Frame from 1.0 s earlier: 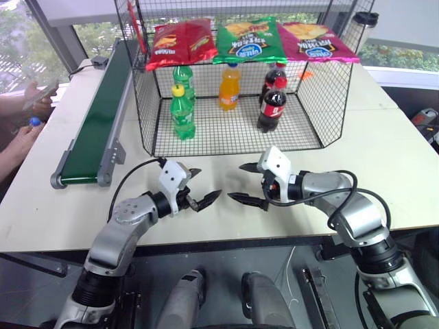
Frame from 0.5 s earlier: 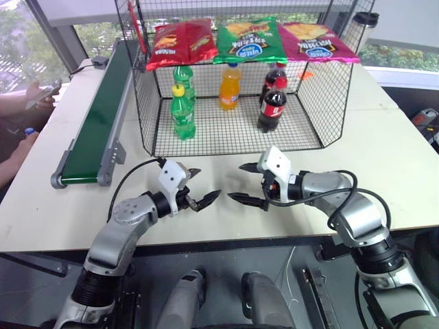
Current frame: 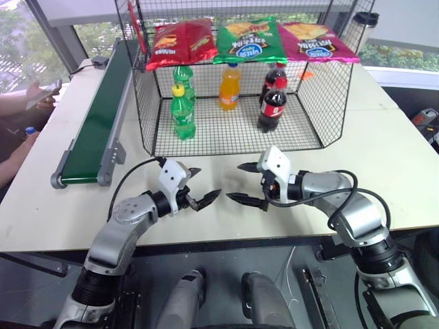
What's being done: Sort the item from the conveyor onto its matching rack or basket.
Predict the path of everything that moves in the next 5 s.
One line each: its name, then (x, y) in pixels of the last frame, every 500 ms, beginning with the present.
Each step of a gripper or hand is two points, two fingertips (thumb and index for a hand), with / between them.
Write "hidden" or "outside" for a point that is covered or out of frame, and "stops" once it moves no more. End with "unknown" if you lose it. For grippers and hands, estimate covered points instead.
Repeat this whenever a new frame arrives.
orange soda bottle with blue cap: (30, 145) (19, 117) (105, 27) (111, 42) (103, 58) (96, 74) (86, 96) (78, 112) (81, 115) (158, 127) (206, 150)
left gripper: (202, 169)/(222, 189) (201, 169)/(221, 189) (200, 168)/(220, 188) (175, 152)/(198, 174) (129, 150)/(159, 164) (83, 148)/(121, 153) (65, 150)/(101, 149) (72, 144)/(106, 142) (81, 132)/(116, 131) (156, 140)/(183, 152) (203, 159)/(223, 179)
right gripper: (226, 194)/(237, 167) (222, 186)/(235, 160) (222, 185)/(235, 158) (219, 188)/(230, 160) (214, 185)/(224, 156) (208, 182)/(218, 152) (208, 179)/(219, 150) (210, 178)/(221, 150) (212, 178)/(223, 150) (214, 170)/(227, 142) (214, 165)/(228, 138)
hand on the left: (29, 136)/(40, 132) (21, 103)/(33, 114) (100, 7)/(110, 15) (71, 13)/(90, 23) outside outside outside outside outside outside outside

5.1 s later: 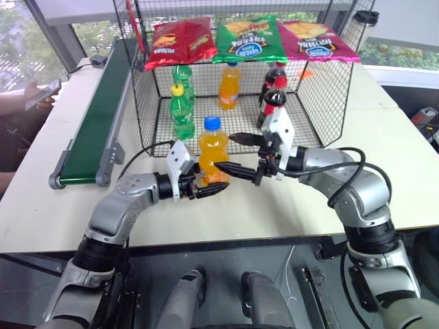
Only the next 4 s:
orange soda bottle with blue cap: (213, 155) (223, 158) (226, 153) (233, 141) (232, 119) (235, 112) stops
left gripper: (210, 163)/(229, 184) (218, 167)/(238, 188) (217, 163)/(236, 184) (198, 152)/(217, 173) (162, 143)/(188, 155) (169, 148)/(195, 158) (168, 147)/(195, 158) (168, 147)/(195, 157) (171, 145)/(198, 156)
right gripper: (213, 164)/(228, 137) (206, 153)/(223, 126) (209, 148)/(225, 127) (217, 132)/(236, 116) (219, 107)/(241, 97) (223, 99)/(245, 95) (222, 100)/(245, 95) (217, 93)/(248, 88) (219, 85)/(251, 81)

